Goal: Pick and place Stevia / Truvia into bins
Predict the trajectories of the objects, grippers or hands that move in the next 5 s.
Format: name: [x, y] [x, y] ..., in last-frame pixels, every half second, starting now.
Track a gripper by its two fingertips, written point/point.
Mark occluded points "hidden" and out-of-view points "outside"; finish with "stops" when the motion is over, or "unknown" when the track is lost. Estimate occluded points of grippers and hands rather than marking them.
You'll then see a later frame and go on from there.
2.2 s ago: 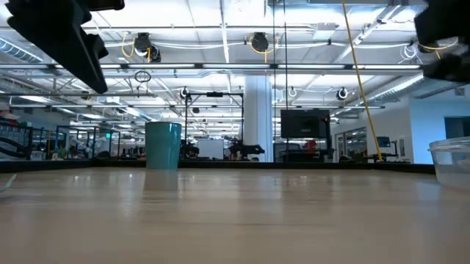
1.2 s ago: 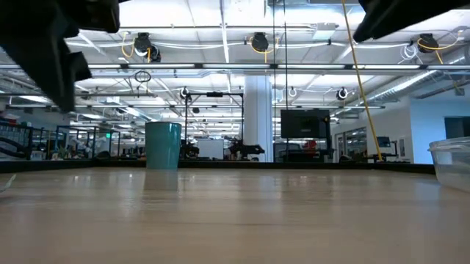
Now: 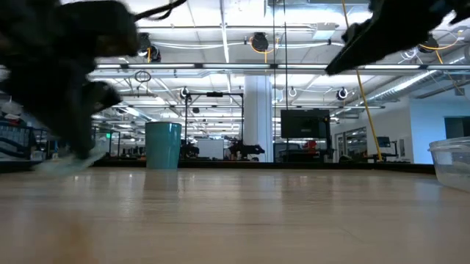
small white-green sweetener packet: [71, 161] [199, 119] [278, 93] [284, 91] [289, 89] hidden hidden hidden hidden hidden hidden
robot's left gripper: [91, 158]/[89, 158] [249, 76]/[249, 76] [282, 84]/[282, 84] [272, 84]/[274, 84] [250, 99]/[253, 102] [236, 108]/[239, 112] [237, 109]/[241, 112] [199, 51]/[201, 49] [127, 18]/[127, 10] [114, 60]/[111, 50] [107, 51]/[103, 41]
robot's right gripper: [341, 61]/[333, 65] [290, 82]/[292, 98] [276, 88]/[279, 99] [278, 97]/[279, 98] [306, 118]/[306, 119] outside outside outside/[460, 92] [439, 14]/[425, 22] outside outside

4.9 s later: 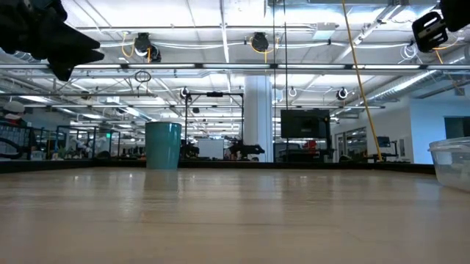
robot's left gripper: [104, 56]/[100, 46] [116, 66]/[111, 56] [119, 74]/[115, 64] stops
robot's right gripper: outside outside outside/[444, 8] stops

